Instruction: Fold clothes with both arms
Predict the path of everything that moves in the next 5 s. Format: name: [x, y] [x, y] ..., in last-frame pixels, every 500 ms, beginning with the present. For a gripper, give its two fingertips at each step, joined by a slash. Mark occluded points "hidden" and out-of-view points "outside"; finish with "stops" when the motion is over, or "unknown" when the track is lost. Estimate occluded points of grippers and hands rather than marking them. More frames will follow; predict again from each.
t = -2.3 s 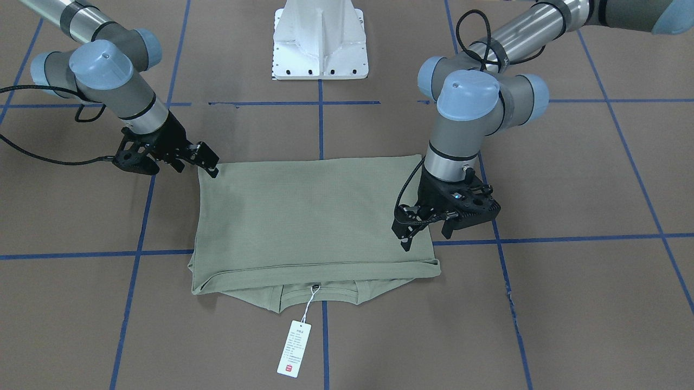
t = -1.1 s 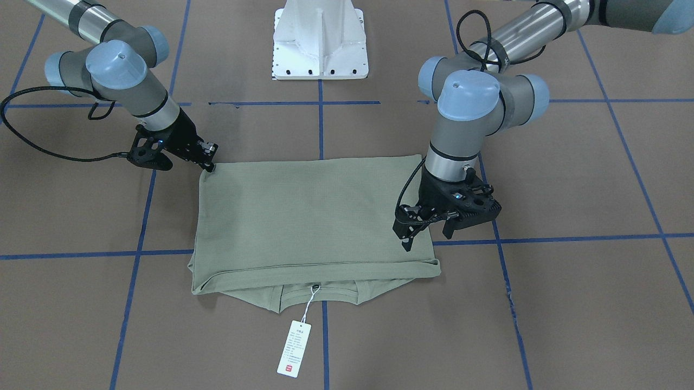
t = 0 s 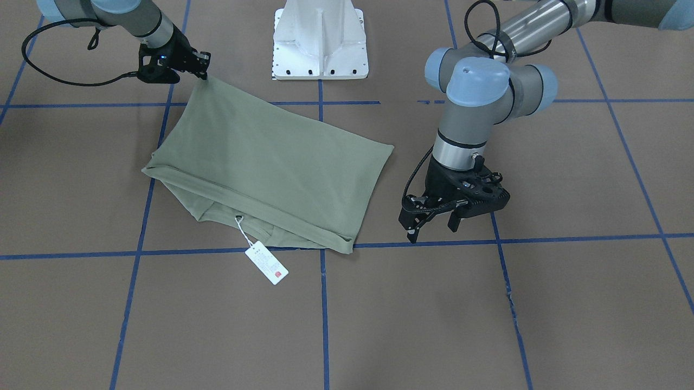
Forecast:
olive green shirt with white tag: [270, 171] [257, 151] [252, 144] [252, 144] [252, 144] [252, 144] [252, 144] [256, 148] [262, 153] [268, 159] [291, 187]
robot's left gripper: [450, 231]/[412, 241] [451, 230]/[413, 240] [419, 199]/[382, 204] [389, 149]/[357, 155] [375, 125]/[347, 135] [376, 128]/[351, 138] [374, 131]/[353, 139] [369, 134]/[356, 138] [370, 144]/[369, 144] [385, 175]/[384, 175] [400, 227]/[400, 227]
robot's right gripper: [206, 82]/[204, 82] [206, 47]/[204, 47] [215, 55]/[190, 57] [200, 82]/[167, 89] [198, 100]/[164, 108] [198, 101]/[165, 109] [198, 101]/[164, 108] [197, 101]/[163, 108] [197, 102]/[163, 109] [195, 104]/[162, 111] [194, 107]/[160, 114]

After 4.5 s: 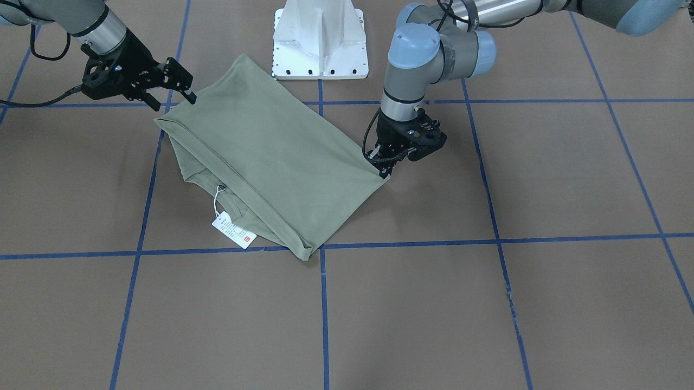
olive green shirt with white tag: [268, 159] [292, 188] [304, 209] [316, 230] [322, 242] stops
robot's left gripper: [385, 177]/[384, 177] [402, 229]/[401, 229] [423, 279]/[422, 279] [395, 331]/[394, 331] [395, 338]/[375, 341] [407, 322]/[363, 325] [437, 255]/[395, 256] [452, 175]/[411, 172] [452, 158]/[412, 154] [449, 157]/[409, 153] [446, 156]/[406, 153]
robot's right gripper: [195, 104]/[161, 111] [194, 107]/[160, 114] [194, 110]/[160, 115] [193, 110]/[160, 116] [193, 111]/[159, 116] [193, 117]/[159, 121] [230, 130]/[193, 133] [279, 142]/[242, 148] [282, 143]/[247, 151] [279, 146]/[244, 154] [276, 147]/[241, 155]

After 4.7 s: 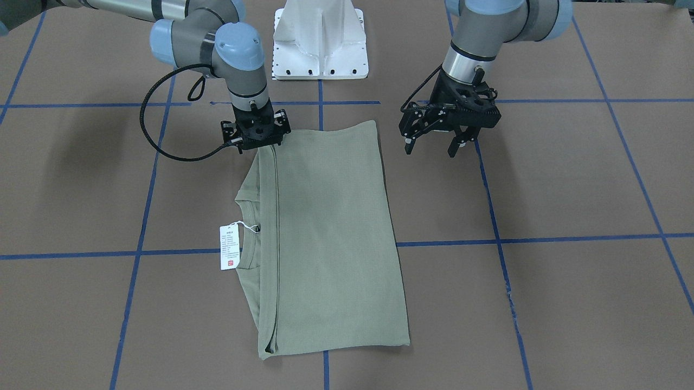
robot's left gripper: [448, 157]/[409, 153] [444, 155]/[405, 152] [439, 154]/[401, 151] [434, 153]/[396, 149] stops
robot's right gripper: [278, 146]/[243, 154] [275, 147]/[241, 155] [270, 150]/[235, 157] [254, 152]/[219, 158] [236, 146]/[199, 152] [256, 167]/[218, 174] [274, 190]/[236, 197] [270, 195]/[232, 202] [264, 197]/[226, 204] [247, 200]/[208, 207] [232, 202]/[193, 209]

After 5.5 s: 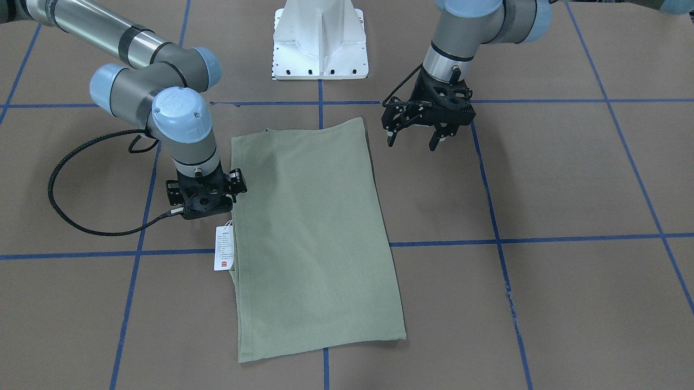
robot's left gripper: [429, 149]/[391, 145] [420, 144]/[383, 140] [380, 109]/[349, 110] [369, 114]/[339, 119] [370, 119]/[342, 125] [368, 122]/[344, 127] [367, 124]/[343, 129] [364, 127]/[340, 132] [359, 130]/[343, 133] [350, 129]/[348, 130] [346, 118]/[344, 118]
robot's right gripper: [239, 206]/[197, 214] [250, 204]/[208, 215] [244, 181]/[201, 193] [247, 174]/[206, 185] [247, 175]/[206, 186] [247, 175]/[206, 186] [247, 175]/[206, 185] [247, 175]/[205, 186] [246, 175]/[205, 186] [247, 175]/[205, 185] [263, 156]/[223, 161]

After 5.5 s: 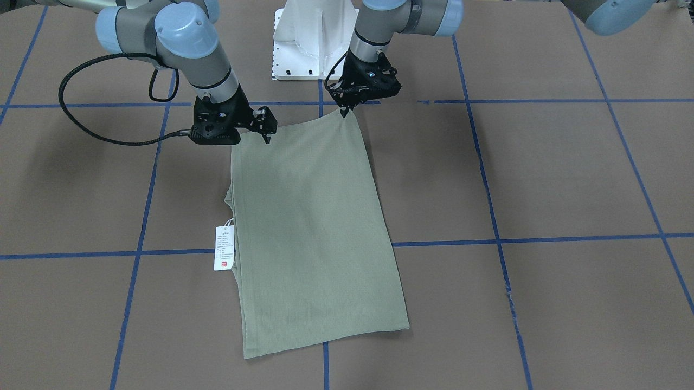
robot's right gripper: [267, 140]/[231, 135] [262, 138]/[229, 131] [262, 139]/[230, 130] [265, 140]/[234, 132] [265, 142]/[233, 134] [263, 145]/[231, 136] [262, 147]/[230, 138] [261, 147]/[231, 138] [254, 147]/[241, 143] [256, 144]/[252, 143] [262, 141]/[258, 140]

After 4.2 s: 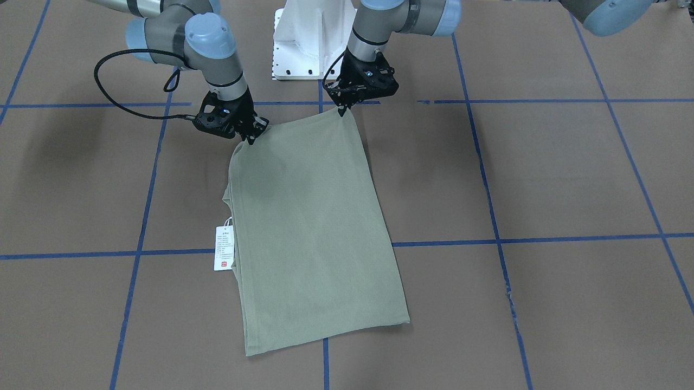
olive green shirt with white tag: [312, 235] [312, 234] [314, 221] [318, 192] [317, 183] [317, 182] [318, 194] [318, 205] [319, 213] stops
robot's left gripper: [343, 115]/[341, 116] [343, 115]/[341, 115] [345, 103]/[343, 103] [345, 72]/[343, 72] [350, 59]/[348, 59] [361, 93]/[359, 93] [365, 145]/[362, 145] [369, 183]/[367, 183] [387, 229]/[383, 230] [441, 273]/[408, 283] [500, 276]/[458, 282]
robot's right gripper: [252, 145]/[248, 144] [260, 143]/[256, 142] [265, 132]/[261, 131] [276, 85]/[272, 84] [275, 81]/[272, 81] [279, 122]/[275, 122] [278, 171]/[275, 169] [281, 197]/[277, 196] [276, 231]/[271, 227] [269, 270]/[242, 254] [201, 295]/[163, 279]

